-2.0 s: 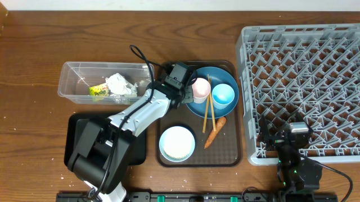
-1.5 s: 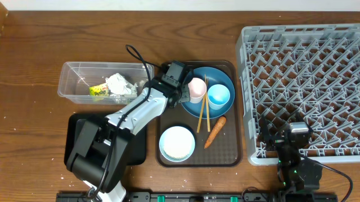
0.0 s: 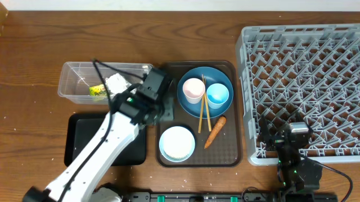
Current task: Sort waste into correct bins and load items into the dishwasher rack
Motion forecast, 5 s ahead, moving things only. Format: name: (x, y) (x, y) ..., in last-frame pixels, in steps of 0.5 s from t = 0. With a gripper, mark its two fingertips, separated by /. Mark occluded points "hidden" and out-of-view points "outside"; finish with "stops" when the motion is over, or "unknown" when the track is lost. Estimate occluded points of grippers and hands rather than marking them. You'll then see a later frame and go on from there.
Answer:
robot's left gripper: (159, 113)/(165, 112) (171, 143)/(178, 143) (179, 148)/(186, 149) (180, 149)/(187, 150) (181, 149)/(189, 150) (186, 147)/(199, 149) (188, 144)/(199, 146) (188, 147)/(197, 149) (189, 148)/(196, 149) (191, 147)/(193, 147) (191, 148)/(192, 148)

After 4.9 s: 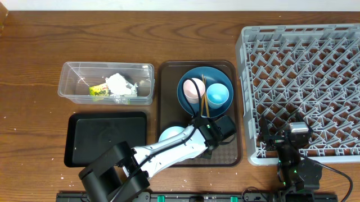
light blue bowl: (176, 144) (173, 142) (169, 135) (150, 126) hidden hidden hidden (114, 128) (118, 121) (120, 121) (117, 118)
white rice: (176, 143) (173, 142) (169, 135) (150, 126) hidden hidden hidden (109, 138) (112, 141) (111, 145) (110, 144)
robot's left gripper: (191, 148)/(192, 148) (188, 145)/(188, 146) (184, 138)/(185, 139) (167, 128)/(167, 128) (137, 119)/(138, 119) (120, 121)/(121, 120) (119, 127)/(119, 127) (114, 123)/(114, 123) (116, 115)/(116, 115) (116, 115)/(116, 115) (112, 113)/(112, 113)

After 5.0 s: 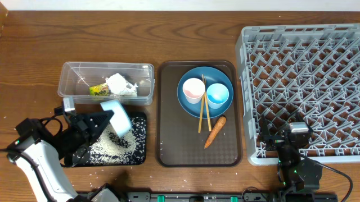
light blue bowl: (117, 118) (105, 119) (110, 126) (109, 122) (110, 125) (111, 127) (114, 127) (118, 125) (123, 122) (146, 131) (166, 137)
robot's left gripper: (112, 113)/(112, 113) (101, 114)/(101, 114) (105, 119)/(105, 118) (104, 117)/(104, 117) (105, 117)/(105, 117) (105, 117)/(105, 117) (108, 122)/(108, 122) (103, 119)/(103, 118) (129, 116)/(130, 115) (161, 128)/(162, 128) (186, 139)/(187, 139)

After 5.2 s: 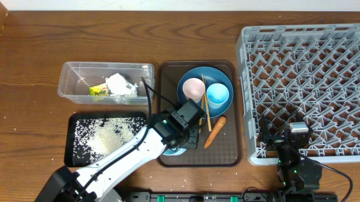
robot's left gripper: (187, 139)/(188, 139) (188, 138)/(189, 138) (185, 137)/(191, 137) (180, 126)/(189, 127) (157, 110)/(171, 110) (153, 109)/(171, 109) (135, 106)/(161, 103) (131, 104)/(160, 101) (128, 102)/(158, 100) stops
robot's right gripper: (263, 116)/(295, 114) (263, 116)/(294, 114) (263, 116)/(294, 114) (263, 116)/(295, 114) (263, 116)/(294, 114) (263, 116)/(294, 114) (259, 118)/(288, 115) (268, 112)/(301, 111) (255, 105)/(281, 100) (249, 108)/(260, 108) (223, 113)/(232, 113)

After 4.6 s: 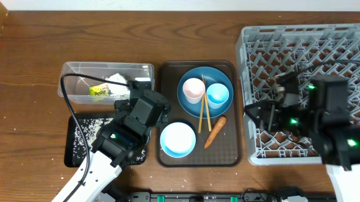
wooden chopstick: (206, 103) (206, 103) (206, 103) (205, 103) (204, 102) (202, 96) (212, 82) (253, 70) (262, 74) (256, 91) (255, 95)
robot's right gripper: (244, 110)/(254, 110) (218, 114)/(227, 114) (209, 120)/(217, 120) (206, 123)/(214, 122) (205, 124)/(209, 124) (208, 124)/(208, 124) (212, 114)/(212, 114) (260, 104)/(260, 104) (265, 105)/(265, 105) (260, 108)/(266, 107) (239, 107)/(246, 108)

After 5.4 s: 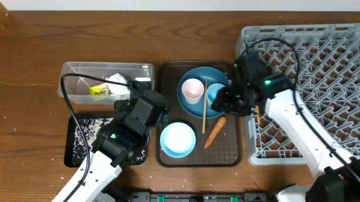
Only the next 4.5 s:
robot's right gripper: (209, 107)/(222, 110) (200, 113)/(212, 116) (200, 118)/(210, 121) (198, 124)/(205, 125) (200, 125)/(206, 126) (202, 124)/(207, 125) (202, 122)/(207, 123) stops

